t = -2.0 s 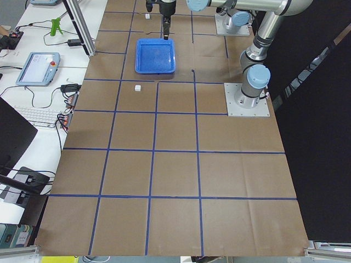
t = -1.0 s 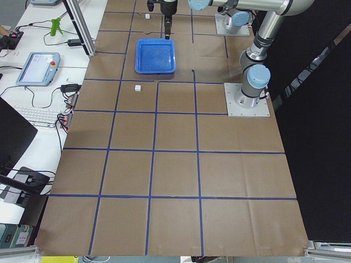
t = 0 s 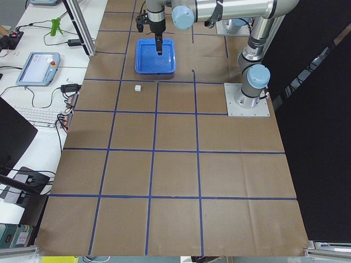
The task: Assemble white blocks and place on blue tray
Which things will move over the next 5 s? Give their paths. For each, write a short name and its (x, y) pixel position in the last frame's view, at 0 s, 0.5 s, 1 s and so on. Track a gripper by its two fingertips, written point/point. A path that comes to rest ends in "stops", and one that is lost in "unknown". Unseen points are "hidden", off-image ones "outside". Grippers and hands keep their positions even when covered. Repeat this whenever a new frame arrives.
small white block: (138, 88) (138, 88) (138, 88) (138, 88) (138, 84) (139, 77) (141, 69) (148, 59) (153, 55) (156, 55) (159, 56)
robot's left gripper: (160, 54)/(160, 42) (144, 72)/(146, 60) (137, 87)/(139, 76) (137, 93)/(139, 82) (138, 93)/(140, 85) (137, 89)/(138, 85) (140, 69)/(144, 67) (150, 56)/(154, 56) (158, 56)/(163, 56) stops
robot's right gripper: outside outside outside outside outside outside (150, 8)/(140, 8) (152, 14)/(142, 14) (153, 16)/(144, 16) (151, 16)/(146, 16) (150, 16)/(146, 16)

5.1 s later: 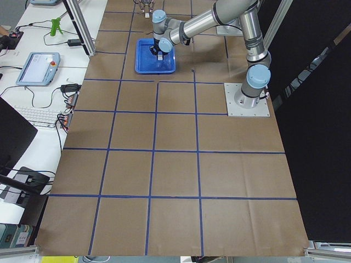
small white block: (147, 15) (146, 9) hidden hidden (155, 24) (154, 36) (155, 43) (155, 49) (156, 53) stops
robot's left gripper: (158, 58)/(163, 58) (157, 59)/(163, 59) (153, 55)/(166, 54) (162, 42)/(176, 39) (169, 37)/(183, 32) (172, 37)/(183, 30) (173, 36)/(175, 27) (170, 37)/(170, 26) stops
robot's right gripper: (150, 15)/(146, 15) (149, 10)/(145, 9) (154, 8)/(149, 8) (158, 13)/(153, 13) (157, 25)/(153, 25) (158, 39)/(153, 38) (159, 51)/(154, 50) (158, 53)/(154, 53) stops

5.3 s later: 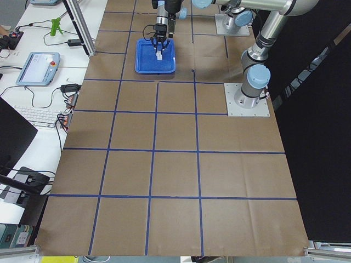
robot's right gripper: (162, 54)/(157, 54) (163, 55)/(159, 55) (163, 56)/(159, 55) (163, 56)/(159, 55) (163, 56)/(159, 55) (163, 56)/(158, 55) (163, 56)/(158, 55) (164, 55)/(157, 54) (161, 48)/(150, 46) (160, 33)/(148, 30) (159, 10)/(150, 7)

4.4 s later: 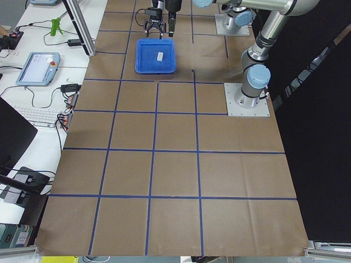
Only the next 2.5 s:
robot's right gripper: (160, 36)/(148, 34) (158, 14)/(149, 10) outside outside outside outside

